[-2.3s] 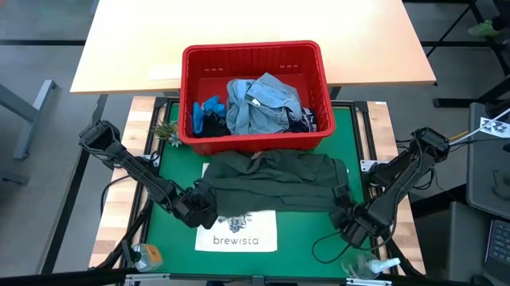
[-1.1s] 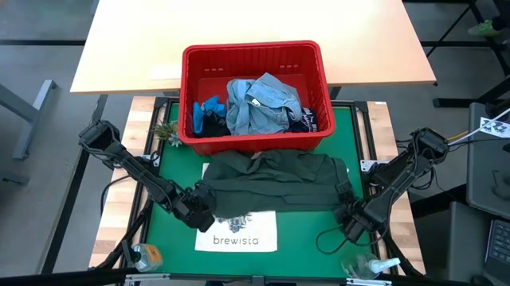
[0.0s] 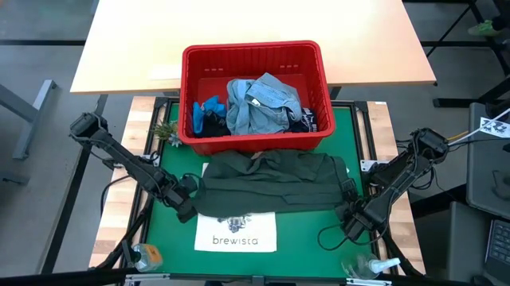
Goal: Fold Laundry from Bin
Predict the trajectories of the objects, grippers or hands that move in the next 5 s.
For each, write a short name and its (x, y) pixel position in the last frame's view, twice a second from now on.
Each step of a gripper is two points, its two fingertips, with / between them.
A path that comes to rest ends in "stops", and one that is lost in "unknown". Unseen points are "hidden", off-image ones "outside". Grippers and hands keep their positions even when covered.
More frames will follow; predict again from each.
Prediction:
robot's left gripper: (187, 204)/(187, 204) (187, 204)/(188, 205) (186, 202)/(188, 208) (177, 201)/(179, 205) (195, 205)/(196, 209) (220, 210)/(220, 214) (222, 211)/(223, 216) (221, 208)/(222, 219) (221, 211)/(222, 213) (220, 214)/(220, 214) (219, 216)/(219, 218)
robot's right gripper: (350, 203)/(346, 196) (350, 205)/(346, 197) (351, 207)/(347, 198) (346, 210)/(342, 201) (331, 216)/(328, 207) (318, 214)/(316, 205) (316, 210)/(313, 201) (317, 210)/(314, 202) (316, 206)/(315, 205) (315, 215)/(315, 215) (314, 217)/(314, 217)

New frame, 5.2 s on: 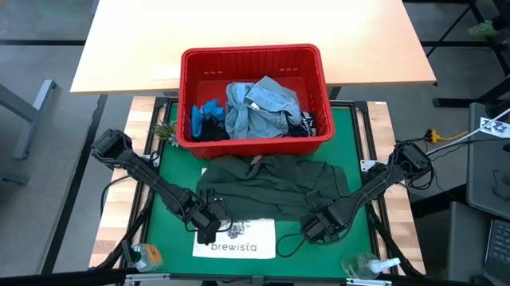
dark green garment: (272, 189) (272, 192) (272, 206) (271, 217) stops
robot's left gripper: (219, 216)/(219, 220) (217, 221)/(217, 221) (209, 240)/(209, 240) (205, 255)/(205, 255) (206, 253)/(205, 258) (231, 219)/(231, 227) (241, 194)/(241, 201) (241, 192)/(241, 199) (241, 192)/(241, 199) (241, 192)/(241, 199) (236, 192)/(236, 199)
robot's right gripper: (314, 217)/(314, 217) (315, 218)/(315, 218) (326, 240)/(326, 240) (323, 251)/(323, 251) (323, 253)/(321, 249) (318, 232)/(314, 224) (310, 204)/(305, 198) (314, 210)/(308, 204) (310, 219)/(304, 213) (313, 218)/(307, 212) (308, 215)/(307, 214)

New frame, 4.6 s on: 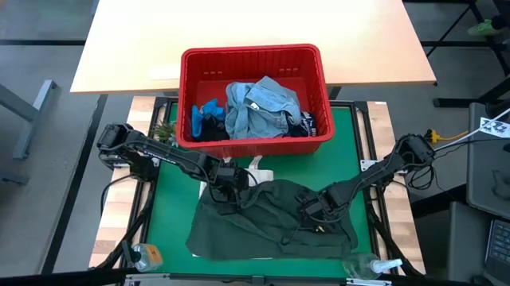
robot's left gripper: (241, 192)/(241, 199) (232, 193)/(232, 199) (221, 189)/(220, 196) (223, 188)/(222, 194) (223, 184)/(223, 188) (224, 184)/(224, 190) (224, 188)/(223, 196) (225, 188)/(224, 196) (223, 186)/(222, 194) (225, 184)/(225, 186) (226, 182)/(226, 182)
robot's right gripper: (312, 218)/(307, 213) (308, 215)/(307, 214) (305, 193)/(305, 193) (305, 174)/(305, 173) (305, 170)/(305, 170) stops

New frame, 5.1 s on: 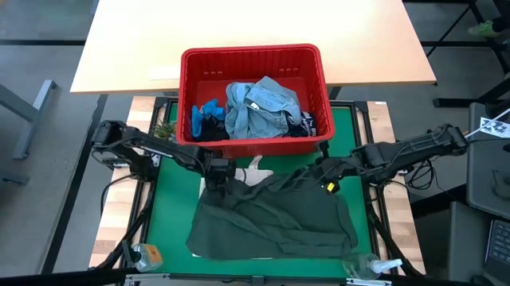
dark green garment: (272, 216) (272, 213) (273, 213) (273, 214) (273, 215) (273, 214) (273, 214) (273, 216) (274, 222) (274, 227) (274, 229)
robot's left gripper: (225, 179)/(225, 179) (217, 171)/(217, 171) (214, 177)/(214, 177) (214, 178)/(214, 178) (212, 185)/(212, 185) (209, 170)/(209, 170) (212, 178)/(212, 178) (209, 189)/(209, 189) (206, 205)/(206, 205) (209, 228)/(209, 228) (203, 244)/(203, 244)
robot's right gripper: (308, 166)/(308, 166) (323, 159)/(323, 159) (331, 161)/(331, 161) (333, 158)/(333, 158) (333, 162)/(333, 161) (329, 162)/(329, 161) (329, 162)/(329, 162) (326, 163)/(326, 163) (328, 182)/(328, 181) (333, 214)/(333, 214) (342, 232)/(341, 232)

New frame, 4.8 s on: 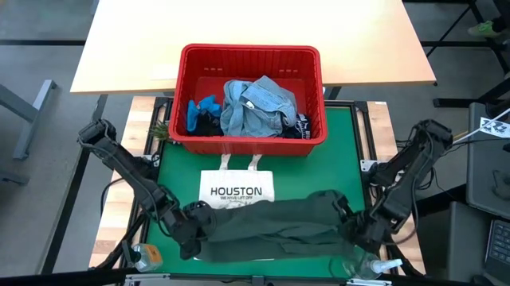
robot's left gripper: (207, 241)/(207, 241) (203, 245)/(203, 245) (203, 246)/(203, 246) (202, 246)/(202, 248) (212, 231)/(213, 239) (221, 219)/(222, 225) (217, 214)/(218, 221) (217, 214)/(219, 221) (205, 208)/(208, 214) (197, 210)/(199, 212) (187, 209)/(187, 209)
robot's right gripper: (337, 228)/(337, 228) (343, 239)/(342, 239) (342, 239)/(342, 239) (343, 241)/(341, 238) (344, 233)/(339, 224) (333, 216)/(329, 208) (340, 206)/(335, 199) (334, 205)/(333, 203) (343, 208)/(343, 207) (346, 210)/(346, 210) (349, 209)/(349, 209)

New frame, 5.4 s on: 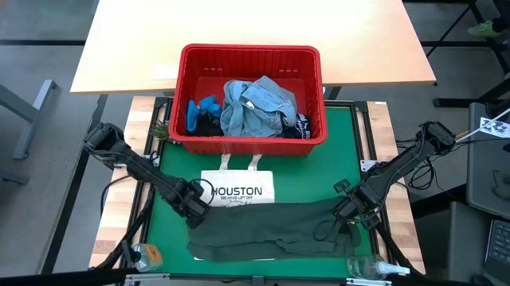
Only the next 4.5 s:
dark green garment: (273, 230) (273, 230) (273, 230) (273, 230) (273, 230) (267, 219) (265, 209) stops
white printed tote bag: (235, 212) (235, 212) (235, 212) (235, 212) (235, 212) (231, 205) (230, 198) stops
robot's left gripper: (184, 210)/(185, 211) (182, 216)/(183, 216) (188, 222)/(188, 222) (212, 223)/(212, 224) (220, 231)/(220, 232) (207, 212)/(207, 213) (204, 200)/(204, 201) (200, 219)/(200, 220) (200, 237)/(200, 238) (200, 235)/(200, 236)
robot's right gripper: (351, 209)/(351, 209) (350, 209)/(349, 207) (356, 209)/(352, 204) (345, 206)/(341, 201) (329, 219)/(325, 214) (323, 208)/(320, 203) (321, 190)/(319, 184) (323, 187)/(320, 182) (328, 202)/(325, 196) (321, 221)/(319, 215)

